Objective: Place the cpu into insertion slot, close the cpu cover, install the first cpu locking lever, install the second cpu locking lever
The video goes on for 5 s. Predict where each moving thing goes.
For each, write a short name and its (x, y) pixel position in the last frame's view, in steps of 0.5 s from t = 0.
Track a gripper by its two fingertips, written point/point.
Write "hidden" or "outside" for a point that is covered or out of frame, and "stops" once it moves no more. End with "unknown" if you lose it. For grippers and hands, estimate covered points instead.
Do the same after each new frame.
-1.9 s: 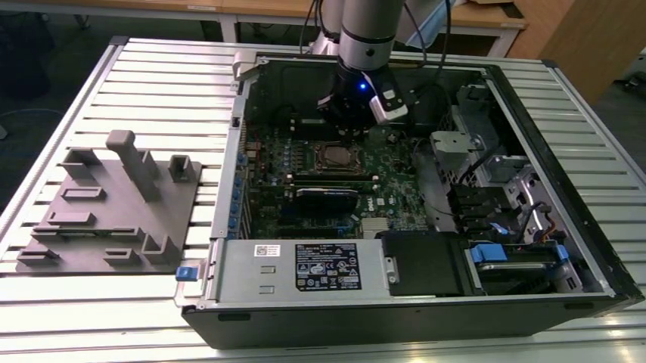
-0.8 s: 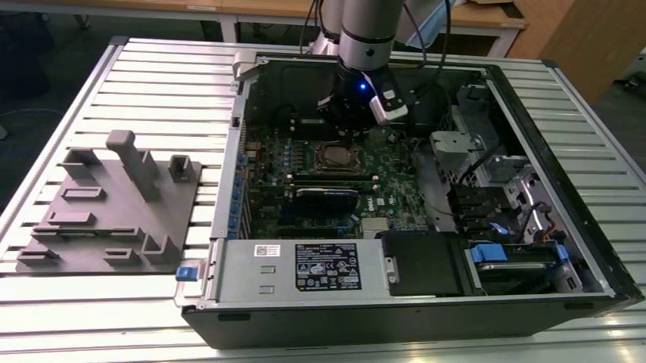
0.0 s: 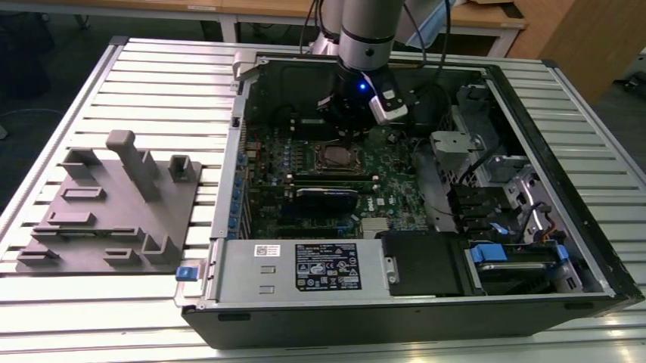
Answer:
gripper: (345, 150)/(345, 150) (343, 148)/(343, 148) (343, 147)/(342, 147) (343, 148)/(342, 148) (343, 148)/(343, 148) (343, 150)/(343, 150) (342, 151)/(342, 151) (339, 153)/(339, 153) (334, 154)/(334, 154) (330, 153)/(330, 153) (328, 150)/(328, 150)

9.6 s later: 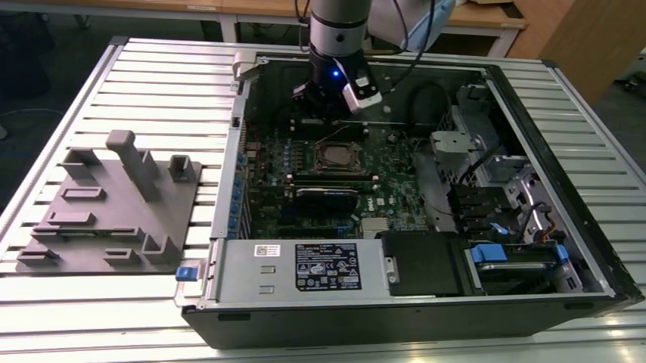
gripper: (325, 139)/(325, 139) (327, 139)/(327, 139) (328, 139)/(328, 139) (330, 139)/(330, 139) (332, 139)/(332, 139) (334, 139)/(334, 139) (337, 140)/(336, 140) (338, 140)/(338, 140) stops

